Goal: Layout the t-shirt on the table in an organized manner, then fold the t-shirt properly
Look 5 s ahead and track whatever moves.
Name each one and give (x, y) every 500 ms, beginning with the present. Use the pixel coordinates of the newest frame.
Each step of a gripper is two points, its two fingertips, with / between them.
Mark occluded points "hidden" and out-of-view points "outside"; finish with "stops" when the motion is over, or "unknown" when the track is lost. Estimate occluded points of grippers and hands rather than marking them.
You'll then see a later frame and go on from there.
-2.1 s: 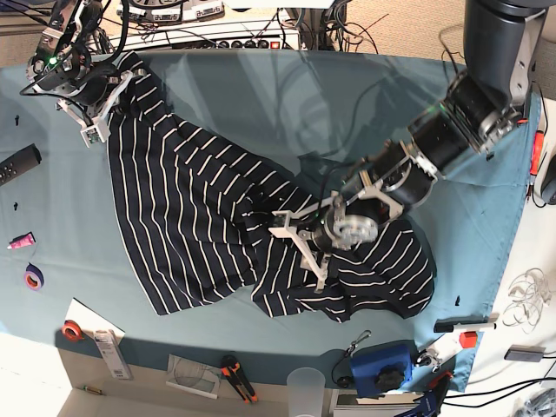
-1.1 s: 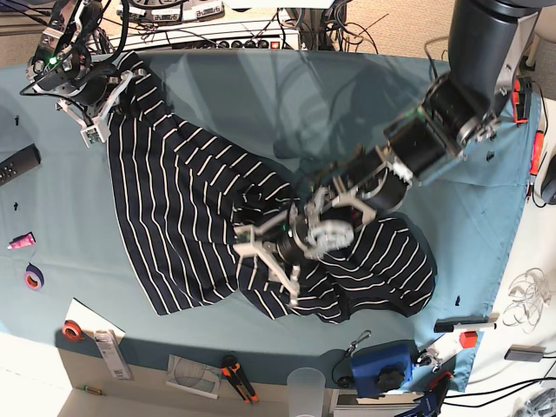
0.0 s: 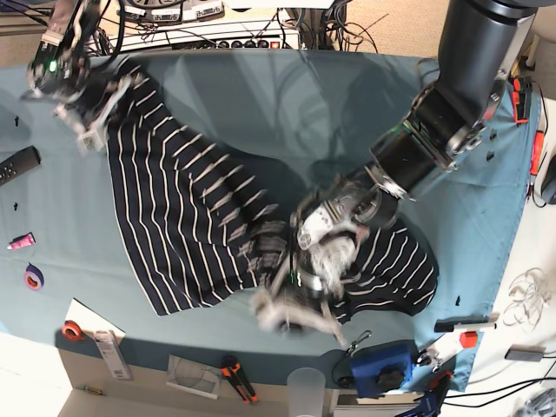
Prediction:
dark striped t-shirt: (243, 228) (268, 261) (278, 264) (293, 264) (305, 260) (305, 260) (302, 257) (297, 247) stops
robot's left gripper: (300, 336)/(299, 334) (376, 372)/(374, 371) (464, 317)/(462, 317) (438, 223)/(436, 222) (447, 180)/(446, 179) (446, 183)/(444, 182) (450, 186)/(448, 185) (449, 190)/(448, 189) stops
robot's right gripper: (123, 107)/(122, 108) (75, 186)/(74, 186) (46, 264)/(45, 264) (64, 231)/(63, 231) (127, 237)/(114, 242) (169, 244)/(158, 248) (160, 228)/(160, 228) (119, 191)/(118, 191) (120, 181)/(119, 181) (155, 235)/(138, 242) (190, 238)/(174, 242)

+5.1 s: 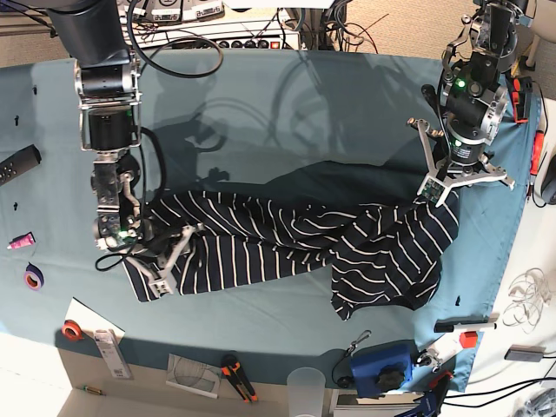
dark striped t-shirt: (295, 245) (295, 245) (312, 245) (311, 229) (308, 220) (307, 216) (307, 216) (307, 216) (315, 231) (314, 227) (313, 223)
robot's right gripper: (193, 237)/(177, 242) (184, 243)/(183, 243) (186, 289)/(185, 289) (121, 212)/(121, 212) (134, 168)/(122, 173) (139, 173)/(126, 176) (150, 164)/(137, 168) (158, 168)/(153, 170) (150, 230)/(147, 231) (148, 202)/(146, 203) (174, 179)/(164, 183)

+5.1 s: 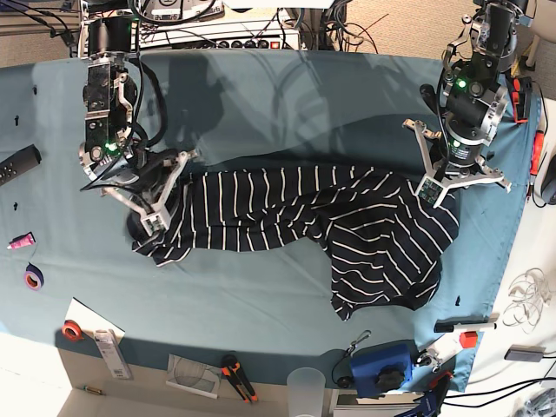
dark striped t-shirt: (313, 222) (311, 222) (311, 222) (311, 222) (300, 229) (279, 241) (280, 273) (300, 322) (290, 348) (267, 300) (269, 247)
robot's left gripper: (442, 196)/(440, 195) (442, 196)/(440, 195) (442, 196)/(440, 195) (442, 197)/(440, 196) (442, 197)/(440, 196) (415, 226)/(413, 225) (395, 347)/(393, 347) outside outside (400, 322)/(398, 321) (422, 193)/(420, 192)
robot's right gripper: (175, 178)/(171, 180) (170, 216)/(169, 217) (159, 206)/(153, 208) (169, 192)/(156, 196) (179, 240)/(178, 241) (144, 290)/(143, 290) (131, 365)/(130, 365) outside outside (124, 323)/(124, 323) (132, 194)/(131, 194)

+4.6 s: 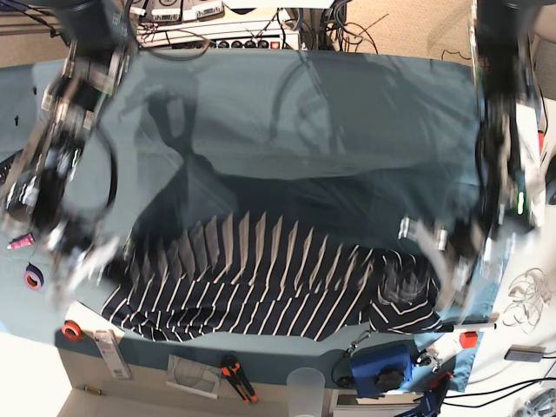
dark striped t-shirt: (265, 285) (271, 233) (258, 195) (262, 189) (265, 190) (265, 190) (265, 190) (270, 189) (284, 184) (297, 175) (300, 167)
robot's left gripper: (414, 287)/(412, 287) (433, 164)/(431, 163) (418, 86)/(416, 85) (429, 89)/(405, 79) (457, 173)/(431, 162) (459, 174)/(440, 167) (447, 161)/(430, 156) (446, 159)/(445, 159) (500, 107)/(499, 107) (490, 61)/(489, 61) (515, 65)/(514, 65)
robot's right gripper: (134, 285)/(134, 285) (128, 163)/(127, 163) (72, 107)/(72, 107) (102, 108)/(102, 108) (142, 94)/(141, 94) (143, 95)/(142, 96) (143, 97)/(142, 97) (143, 99)/(142, 99) (143, 91)/(142, 91) (154, 95)/(153, 95) (111, 111)/(110, 111)

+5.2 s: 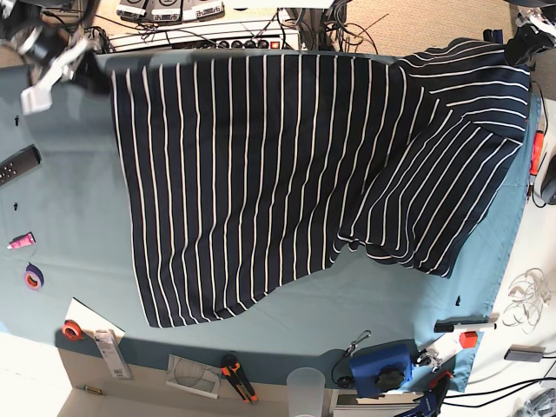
dark striped t-shirt: (297, 165) (295, 159) (292, 170) (288, 185) (287, 200) (287, 206) stops
robot's left gripper: (515, 65)/(514, 65) (515, 63)/(514, 63) (480, 120)/(480, 120) (468, 188)/(467, 188) (476, 207)/(475, 207) (466, 244)/(465, 244) (461, 235)/(460, 235) (462, 240)/(446, 241) (519, 236)/(503, 235) (547, 190)/(532, 191) (547, 191)/(532, 192)
robot's right gripper: (113, 83)/(112, 83) (115, 66)/(114, 66) (97, 106)/(96, 106) (121, 145)/(121, 145) (115, 183)/(115, 183) (110, 207)/(109, 207) (103, 211)/(103, 211) (111, 217)/(105, 215) (60, 242)/(55, 241) (70, 174)/(64, 173) (145, 129)/(135, 129)

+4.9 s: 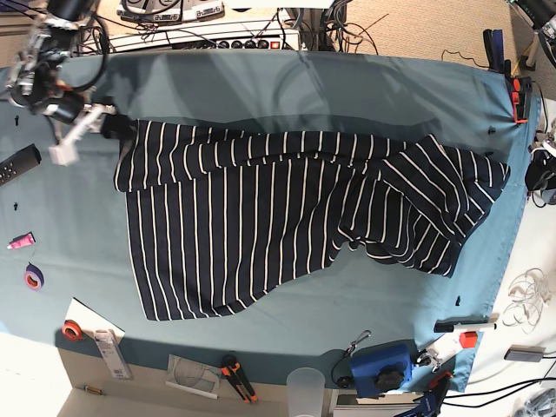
dark striped t-shirt: (287, 207) (287, 207) (287, 207) (287, 207) (282, 203) (278, 200) (275, 176) (273, 161) stops
robot's left gripper: (547, 191)/(532, 192) (538, 189)/(523, 190) (522, 191)/(504, 193) (501, 180)/(486, 185) (490, 178)/(488, 179) (503, 157)/(501, 157) (498, 111)/(496, 111) (495, 94)/(493, 94) (495, 94)/(487, 94) (516, 98)/(501, 97) (516, 211)/(498, 205)
robot's right gripper: (137, 126)/(127, 126) (158, 131)/(148, 131) (158, 131)/(148, 131) (158, 130)/(148, 131) (149, 146)/(148, 146) (98, 145)/(97, 145) (89, 100)/(88, 100) (85, 84)/(83, 84) (92, 77)/(88, 77) (45, 91)/(35, 90) (49, 128)/(38, 128)

